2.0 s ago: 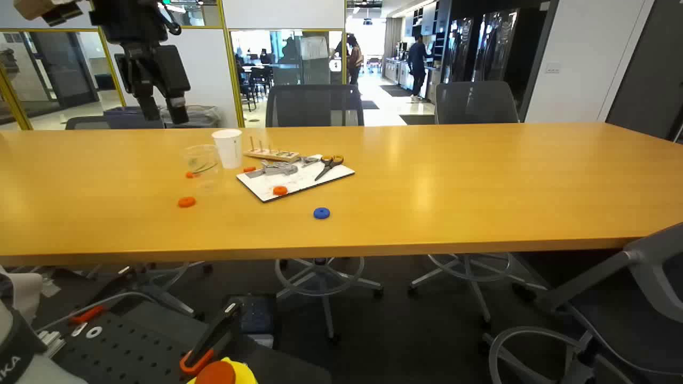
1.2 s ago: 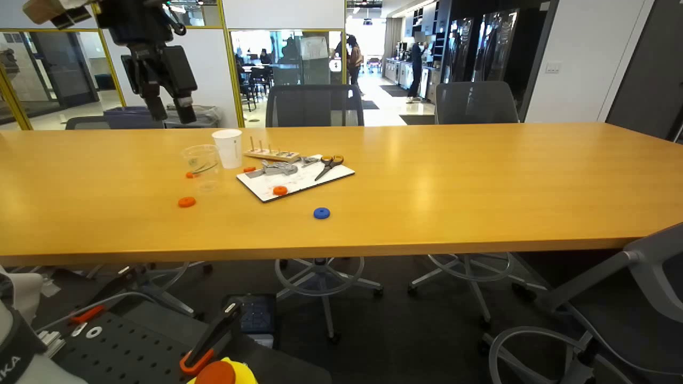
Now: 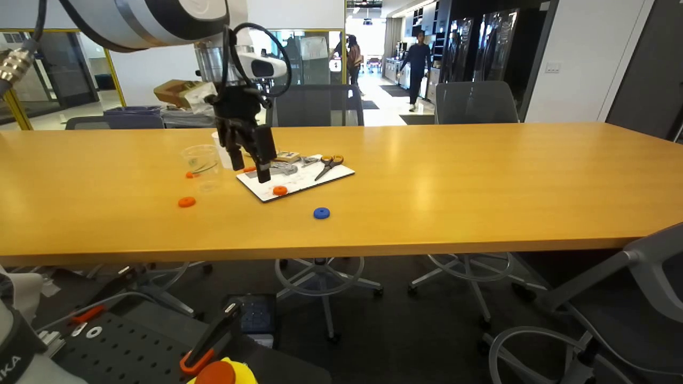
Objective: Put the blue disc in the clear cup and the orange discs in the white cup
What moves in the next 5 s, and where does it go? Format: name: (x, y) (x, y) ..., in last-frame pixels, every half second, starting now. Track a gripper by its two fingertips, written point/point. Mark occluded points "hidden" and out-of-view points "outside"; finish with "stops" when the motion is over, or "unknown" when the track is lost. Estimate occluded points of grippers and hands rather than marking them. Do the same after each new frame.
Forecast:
blue disc: (321, 213) (321, 213) (321, 213) (321, 213) (321, 213) (321, 213) (321, 213) (321, 213) (321, 213) (301, 184) (242, 152)
gripper: (266, 181)/(241, 171) (285, 198)/(261, 186) (308, 200)/(284, 188) (317, 212)/(293, 198) (326, 213)/(301, 200) (332, 217)/(307, 203) (335, 219)/(310, 206) (332, 220)/(312, 210) (329, 218)/(316, 212) (310, 190)/(298, 186) (251, 147)/(238, 144)

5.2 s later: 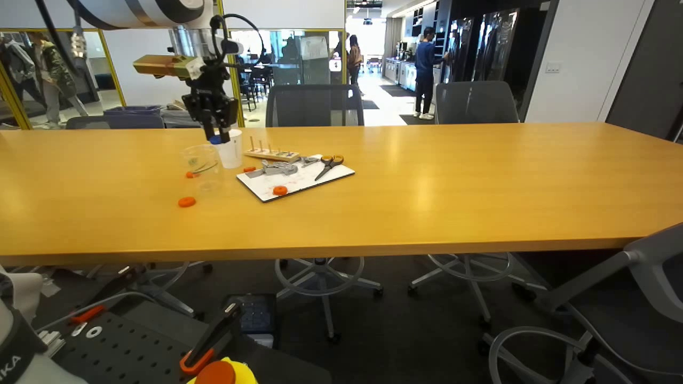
blue disc: (217, 139) (187, 136) (190, 141) (196, 150) (206, 180) stops
gripper: (225, 142)/(212, 140) (197, 137)/(183, 136) (198, 143)/(185, 142) (205, 147)/(189, 145) (229, 141)/(203, 136) (267, 145)/(243, 141) (285, 171)/(262, 166) (281, 193)/(260, 184) (285, 195)/(265, 186) (287, 194)/(266, 185) (286, 197)/(271, 189)

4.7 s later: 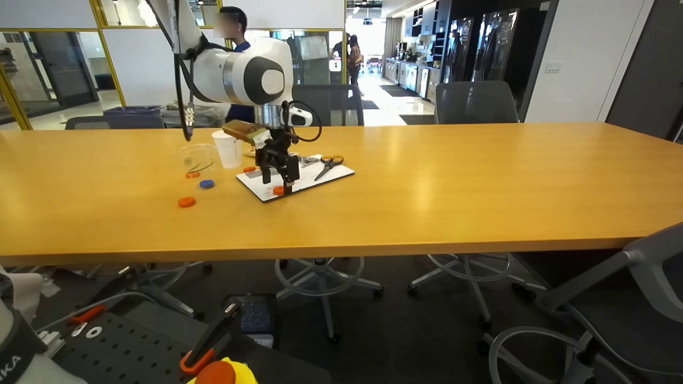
orange disc: (280, 190) (280, 191) (281, 189) (258, 166) (235, 142) (220, 127) (221, 126) hidden hidden hidden hidden
gripper: (288, 194)/(268, 184) (284, 196)/(274, 191) (285, 194)/(276, 189) (282, 166)/(273, 162) (241, 136)/(230, 133) (224, 130)/(214, 127) (227, 129)/(217, 127) (235, 131)/(220, 128) (235, 125)/(208, 124) (232, 118)/(200, 118) (239, 129)/(207, 130)

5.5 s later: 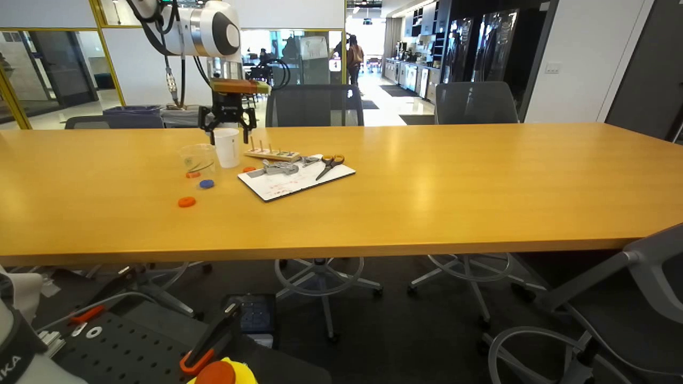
blue disc: (207, 183) (200, 186) (193, 188) (187, 190) stops
orange disc: (249, 170) (249, 170) (249, 170) (249, 170) (249, 170) (249, 170) (249, 170) (249, 169) (247, 160) (239, 137) (228, 122)
clear plastic cup: (201, 167) (193, 169) (186, 171) (180, 173) stops
gripper: (246, 143)/(215, 146) (249, 151)/(220, 154) (253, 157)/(225, 160) (256, 166)/(228, 169) (259, 166)/(231, 171) (260, 166)/(233, 171) (259, 170)/(234, 174) (256, 170)/(244, 173) (255, 165)/(243, 168) (248, 133)/(236, 137) (233, 118)/(220, 123)

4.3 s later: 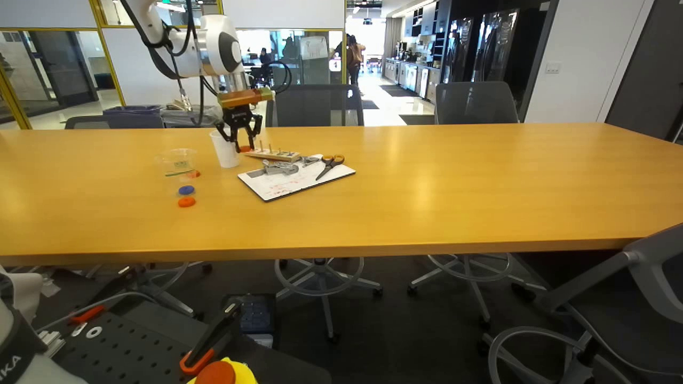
orange disc: (244, 148) (232, 123) (223, 122) (220, 123) (221, 126) hidden hidden hidden hidden hidden hidden
gripper: (252, 149)/(240, 152) (240, 122)/(228, 126) (228, 119)/(216, 124) (228, 123)/(216, 127) (230, 125)/(216, 130) (228, 123)/(199, 130) (203, 123)/(170, 125) (187, 140)/(154, 140) (187, 158)/(156, 157) (195, 165)/(166, 165) (203, 169)/(175, 169)

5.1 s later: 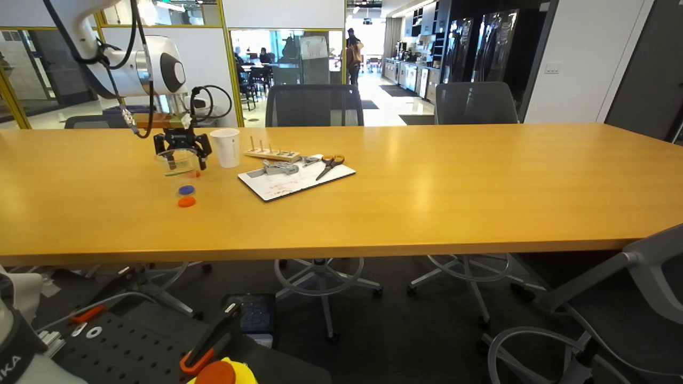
orange disc: (193, 174) (193, 174) (193, 174) (193, 174) (193, 174) (193, 174) (192, 172) (190, 170) (185, 147) (189, 126) (208, 126)
gripper: (203, 169)/(175, 169) (203, 170)/(176, 171) (204, 169)/(178, 171) (209, 168)/(184, 168) (210, 171)/(185, 170) (205, 172)/(181, 171) (199, 174)/(185, 172) (198, 174)/(187, 173) (193, 148)/(182, 147) (198, 126)/(187, 124) (217, 128)/(206, 126)

